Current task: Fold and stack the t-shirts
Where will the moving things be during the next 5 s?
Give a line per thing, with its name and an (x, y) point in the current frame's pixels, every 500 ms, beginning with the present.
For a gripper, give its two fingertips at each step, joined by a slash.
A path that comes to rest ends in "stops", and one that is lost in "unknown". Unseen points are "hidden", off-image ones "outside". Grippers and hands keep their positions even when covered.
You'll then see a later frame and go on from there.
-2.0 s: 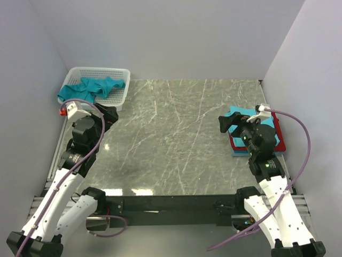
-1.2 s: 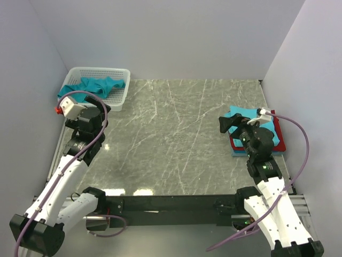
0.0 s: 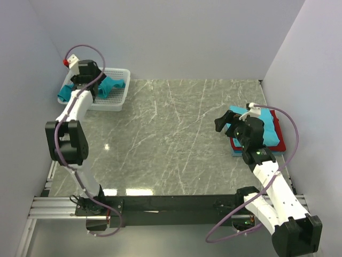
teal t-shirt: (91, 89) (91, 89) (91, 89) (91, 91) (93, 88) (103, 72) (141, 77) (173, 138) (177, 149) stops
robot's left gripper: (89, 85)/(99, 75) (85, 83)/(91, 75) (95, 87)/(103, 81) (102, 91)/(111, 85) (105, 84)/(106, 84) (94, 36)/(95, 36) (133, 31)/(133, 31) (147, 88)/(160, 85) (142, 128)/(154, 125) (167, 168)/(179, 169) (165, 175)/(177, 175)
robot's right gripper: (216, 120)/(232, 124) (217, 121)/(233, 126) (218, 121)/(234, 126) (217, 122)/(234, 127) (218, 121)/(234, 126) (218, 119)/(234, 123) (218, 118)/(234, 121) (216, 123)/(232, 126) (200, 143)/(217, 146) (198, 141)/(214, 146) (190, 136)/(205, 141)

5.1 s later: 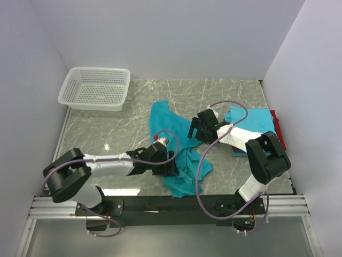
teal t-shirt: (177, 149) (166, 121) (163, 114) (163, 114) (164, 114) (163, 114) (163, 114) (158, 120) (162, 104) (175, 127) (171, 152)
robot's left gripper: (166, 172)/(178, 172) (145, 128)/(155, 125) (137, 129)/(148, 126) (144, 154)/(152, 151) (151, 146)/(151, 146) (145, 143)/(145, 143) (136, 142)/(136, 142) (119, 104)/(119, 104) (89, 66)/(89, 66) (63, 79)/(63, 79) (123, 80)/(124, 80)
robot's right gripper: (190, 136)/(205, 141) (191, 134)/(206, 140) (189, 126)/(204, 131) (189, 125)/(204, 130) (190, 126)/(205, 131) (187, 118)/(200, 122) (193, 118)/(193, 118) (206, 91)/(206, 91) (252, 66)/(252, 66) (295, 90)/(295, 90) (243, 88)/(243, 88)

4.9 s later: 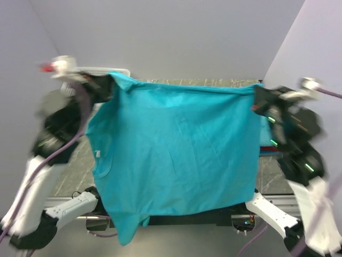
teal t-shirt: (172, 150) (163, 159) (162, 155) (162, 155) (162, 155) (162, 154) (164, 155) (165, 152) (164, 145) (164, 142) (164, 142)
robot's left gripper: (115, 74)/(115, 74) (131, 113)/(147, 108) (128, 118)/(144, 112) (119, 137)/(134, 128) (122, 136)/(137, 127) (128, 133)/(142, 125) (129, 129)/(143, 122) (134, 123)/(147, 116) (140, 111)/(153, 105) (142, 108)/(154, 103) (142, 129)/(156, 125)
robot's right gripper: (254, 85)/(254, 85) (212, 114)/(226, 118) (206, 108)/(221, 112) (186, 124)/(201, 126) (184, 124)/(199, 126) (189, 129)/(204, 132) (191, 131)/(206, 134) (198, 133)/(213, 137) (202, 126)/(217, 131) (201, 115)/(216, 119) (199, 138)/(215, 141)

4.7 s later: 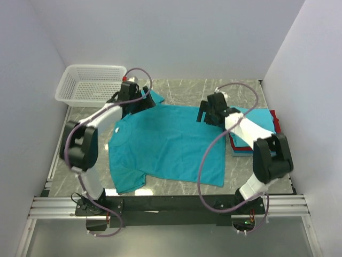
teal t-shirt: (164, 142) (164, 142) (164, 139) (166, 131) (166, 126) stops
robot's left gripper: (142, 110)/(155, 105) (134, 146)/(149, 141) (132, 150)/(147, 144) (135, 137)/(148, 130) (136, 122)/(149, 116) (128, 141)/(141, 132) (122, 174)/(133, 162) (124, 166)/(132, 157) (127, 162)/(127, 162) (126, 166)/(126, 166) (125, 167)/(125, 167)
robot's right gripper: (199, 120)/(215, 123) (201, 149)/(217, 153) (200, 152)/(215, 155) (196, 139)/(212, 143) (198, 121)/(213, 126) (197, 124)/(213, 128) (203, 137)/(218, 141) (205, 140)/(220, 145) (206, 146)/(221, 151) (211, 156)/(223, 161) (216, 157)/(219, 158)

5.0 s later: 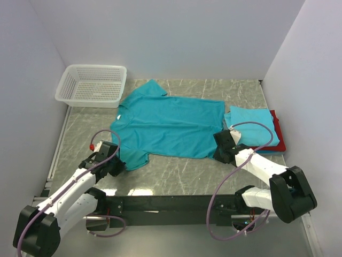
teal t-shirt: (166, 125) (165, 127) (163, 132) (166, 132) (167, 130) (166, 126) (166, 124) stops
robot's left gripper: (125, 167)/(125, 167) (124, 170)/(124, 170) (121, 173)/(121, 173) (124, 168)/(124, 168) (132, 145)/(132, 145) (133, 124)/(133, 124) (136, 113)/(136, 113) (141, 104)/(141, 104) (146, 103)/(146, 103) (144, 100)/(147, 99) (136, 103)/(151, 98)
robot's right gripper: (216, 157)/(219, 158) (219, 161)/(219, 161) (215, 174)/(215, 174) (215, 169)/(215, 169) (216, 156)/(216, 156) (217, 144)/(217, 144) (219, 140)/(219, 140) (220, 138)/(220, 138) (221, 139)/(221, 139) (220, 137)/(226, 140) (215, 130)/(229, 137)

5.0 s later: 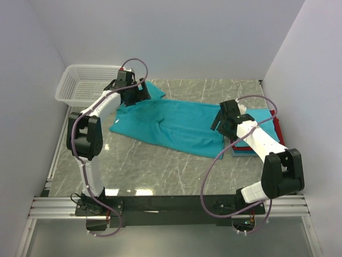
teal t-shirt: (167, 122) (167, 122) (167, 122) (167, 124) (163, 138) (160, 147) stops
robot's left gripper: (136, 103)/(151, 98) (130, 121)/(144, 114) (130, 127)/(144, 121) (129, 132)/(143, 125) (125, 155)/(138, 144) (120, 172)/(133, 159) (114, 133)/(129, 121) (118, 115)/(133, 106) (120, 113)/(134, 105) (118, 117)/(130, 111) (119, 117)/(127, 113)
robot's right gripper: (214, 130)/(228, 137) (196, 136)/(212, 140) (194, 141)/(210, 144) (195, 144)/(211, 148) (196, 151)/(211, 155) (197, 158)/(213, 162) (195, 140)/(211, 144) (199, 136)/(216, 141) (202, 134)/(218, 139) stops

